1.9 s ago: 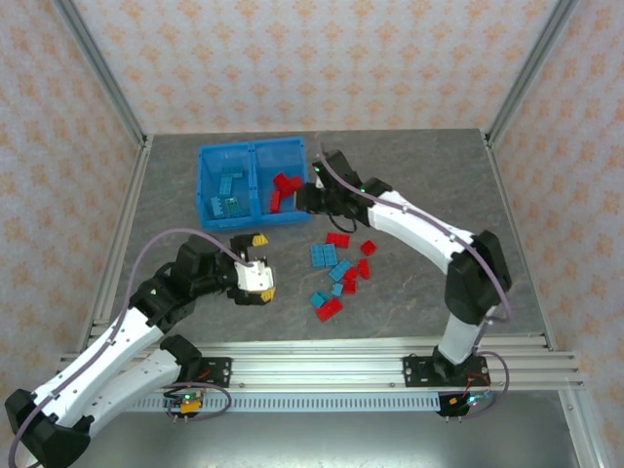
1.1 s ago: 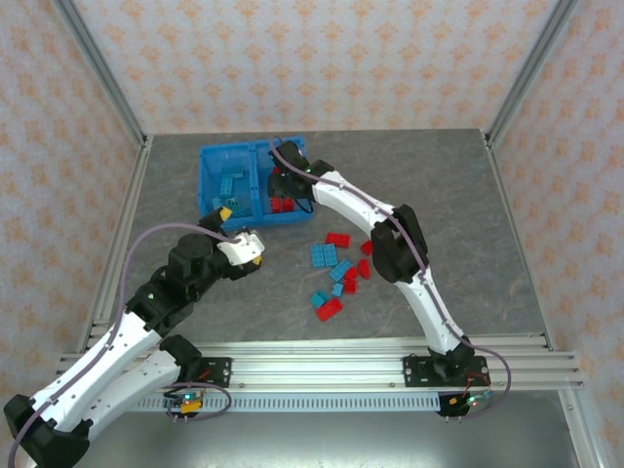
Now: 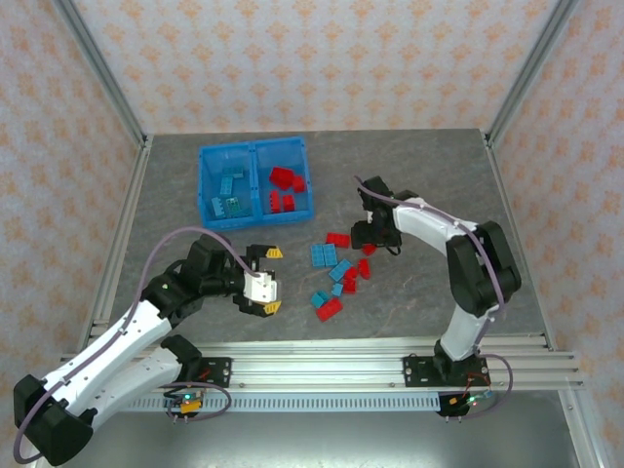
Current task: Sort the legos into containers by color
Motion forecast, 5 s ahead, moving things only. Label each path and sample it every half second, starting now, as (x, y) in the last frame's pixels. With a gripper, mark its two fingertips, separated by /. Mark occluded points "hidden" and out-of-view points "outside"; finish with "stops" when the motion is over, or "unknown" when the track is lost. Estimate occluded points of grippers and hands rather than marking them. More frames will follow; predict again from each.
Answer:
small red lego brick: (368, 248) (364, 243) (345, 228) hidden hidden hidden (266, 188) stops
robot's left gripper: (282, 258)/(280, 299) (282, 260)/(280, 300) (281, 259)/(279, 300) (248, 217)/(272, 251) (194, 198)/(234, 215) (184, 196)/(226, 205) (170, 194)/(213, 190) (275, 253)/(306, 246) (300, 297)/(325, 301) (305, 299)/(324, 304) (311, 303)/(325, 308)
robot's right gripper: (359, 244)/(384, 242) (362, 249)/(374, 248) (348, 229)/(357, 229) (269, 160)/(276, 159) (264, 182)/(273, 180) (263, 175)/(278, 173) (320, 194)/(350, 186) (340, 227)/(373, 218) (334, 229)/(368, 222) stops

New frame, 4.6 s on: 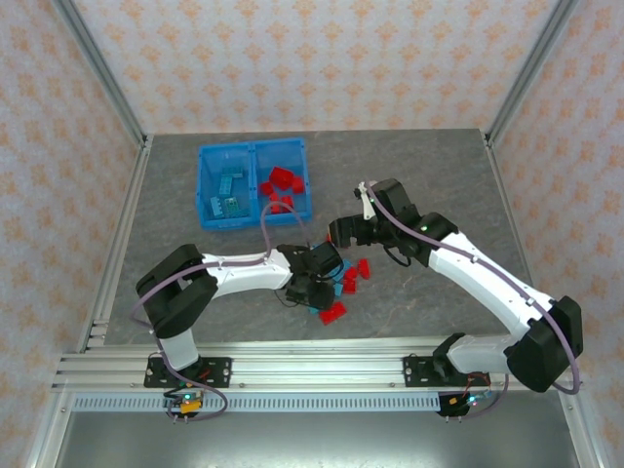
small blue lego brick: (317, 306) (317, 307) hidden hidden hidden hidden hidden (225, 181) stops
long red lego brick: (337, 240) (337, 240) (337, 240) (337, 240) (337, 240) (337, 240) hidden (337, 240) (337, 240) (332, 232) (303, 206)
robot's left gripper: (306, 299)/(325, 304) (311, 303)/(324, 307) (294, 283)/(306, 286) (238, 205)/(250, 203) (211, 179)/(226, 174) (217, 181)/(239, 172) (235, 187)/(269, 206) (265, 245)/(271, 285) (269, 253)/(270, 294) stops
robot's right gripper: (336, 230)/(369, 222) (336, 231)/(369, 223) (335, 240)/(367, 232) (331, 251)/(360, 242) (330, 253)/(358, 245) (330, 250)/(360, 244) (327, 241)/(356, 234) (341, 246)/(360, 233) (338, 245)/(353, 234) (335, 240)/(344, 236) (324, 210)/(333, 207)

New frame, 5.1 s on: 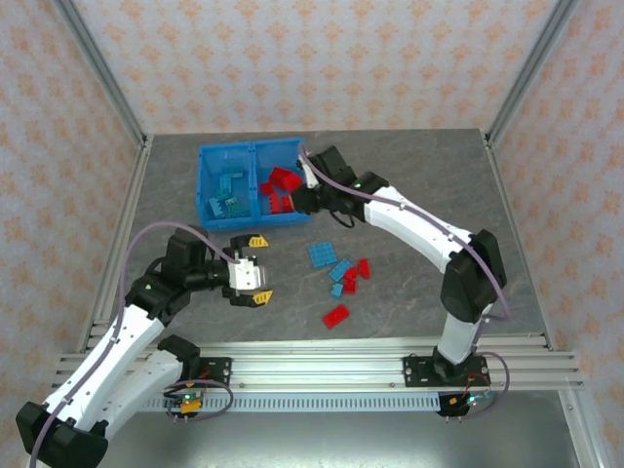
long red lego brick: (297, 201) (269, 167) (271, 185) stops
robot's left gripper: (268, 247)/(271, 289) (224, 210)/(252, 242) (212, 207)/(246, 231) (238, 200)/(271, 215) (302, 258)/(323, 258) (306, 260)/(323, 259) (296, 261)/(310, 261) (290, 256)/(299, 257) (242, 193)/(252, 193) (220, 178)/(234, 176) (219, 172)/(239, 168)
robot's right gripper: (298, 199)/(307, 196) (266, 176)/(276, 176) (266, 178)/(284, 177) (306, 165)/(337, 162) (337, 240)/(366, 235) (337, 241)/(366, 237) (336, 241)/(365, 238) (340, 267)/(365, 267) (342, 256)/(368, 255) (345, 252)/(372, 253) (346, 250)/(373, 251)

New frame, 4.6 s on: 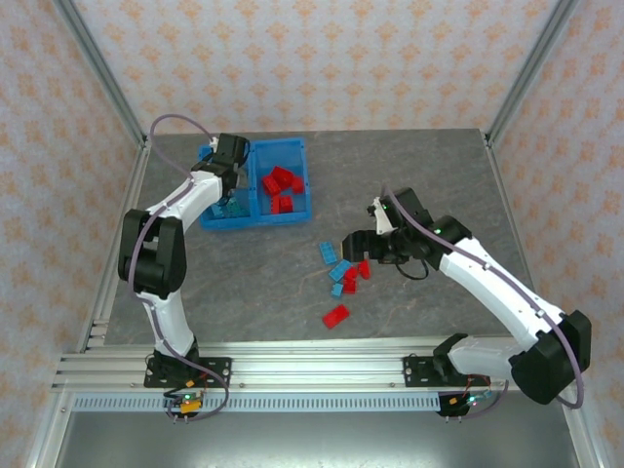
long blue lego brick: (328, 253) (328, 253) (329, 253) (323, 250) (309, 244) hidden hidden hidden (237, 179) stops
robot's left gripper: (219, 178)/(235, 176) (221, 171)/(240, 166) (297, 232)/(319, 230) (315, 251)/(333, 251) (305, 253)/(315, 253) (271, 193)/(282, 193) (217, 164)/(227, 161) (225, 184)/(237, 180) (224, 167)/(242, 161) (232, 189)/(264, 213) (278, 241)/(281, 282)
robot's right gripper: (346, 252)/(373, 253) (346, 249)/(373, 251) (355, 236)/(384, 239) (361, 235)/(392, 238) (351, 252)/(378, 253) (347, 258)/(373, 259) (346, 258)/(373, 259) (348, 256)/(375, 257) (349, 253)/(375, 254) (354, 253)/(375, 254) (362, 265)/(373, 267)

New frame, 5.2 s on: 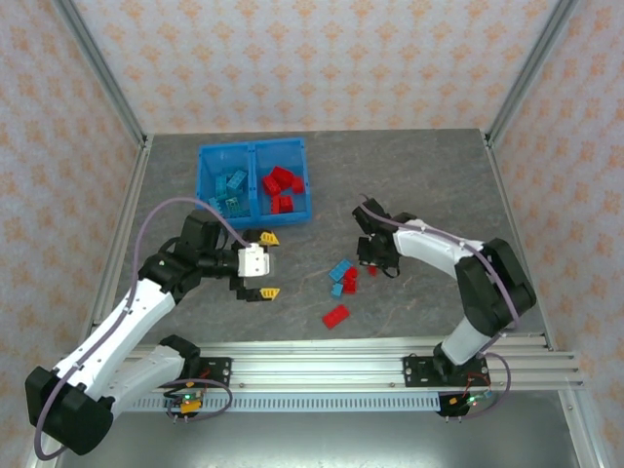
small red lego brick: (371, 266) hidden hidden hidden (288, 190) stops
small red lego brick: (349, 286) (349, 286) (349, 286) (349, 286) (349, 286) (349, 286) (349, 286) (351, 289) (352, 270) hidden hidden
robot's left gripper: (278, 246)/(279, 288) (259, 231)/(272, 270) (209, 199)/(246, 220) (207, 199)/(244, 218) (188, 181)/(230, 184) (268, 224)/(287, 256) (285, 254)/(289, 294) (285, 256)/(288, 296) (284, 256)/(287, 296) (283, 252)/(288, 292) (201, 203)/(238, 220)
robot's right gripper: (368, 260)/(374, 261) (308, 193)/(316, 192) (274, 176)/(281, 175) (270, 175)/(285, 172) (316, 178)/(338, 174) (343, 250)/(367, 251) (344, 275)/(365, 280) (346, 283)/(363, 288) (353, 281)/(361, 283) (325, 207)/(332, 208) (266, 166)/(273, 166)

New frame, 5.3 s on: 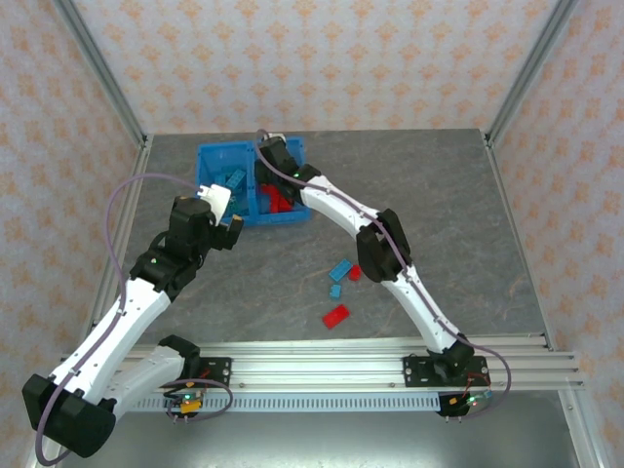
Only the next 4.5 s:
long blue lego brick: (340, 270) (340, 270) (340, 270) (335, 267) (329, 264) (324, 261) stops
robot's left gripper: (193, 202)/(232, 216) (195, 203)/(233, 217) (217, 204)/(251, 226) (258, 221)/(277, 254) (267, 231)/(280, 267) (267, 232)/(280, 268) (269, 235)/(280, 272) (250, 223)/(269, 257) (213, 210)/(243, 236) (208, 207)/(239, 233)
robot's right gripper: (260, 167)/(268, 167) (258, 156)/(273, 157) (277, 160)/(296, 159) (338, 245)/(364, 248) (345, 275)/(362, 279) (350, 272)/(368, 274) (360, 271)/(367, 271) (318, 220)/(325, 220) (271, 182)/(277, 181) (280, 155)/(291, 153)

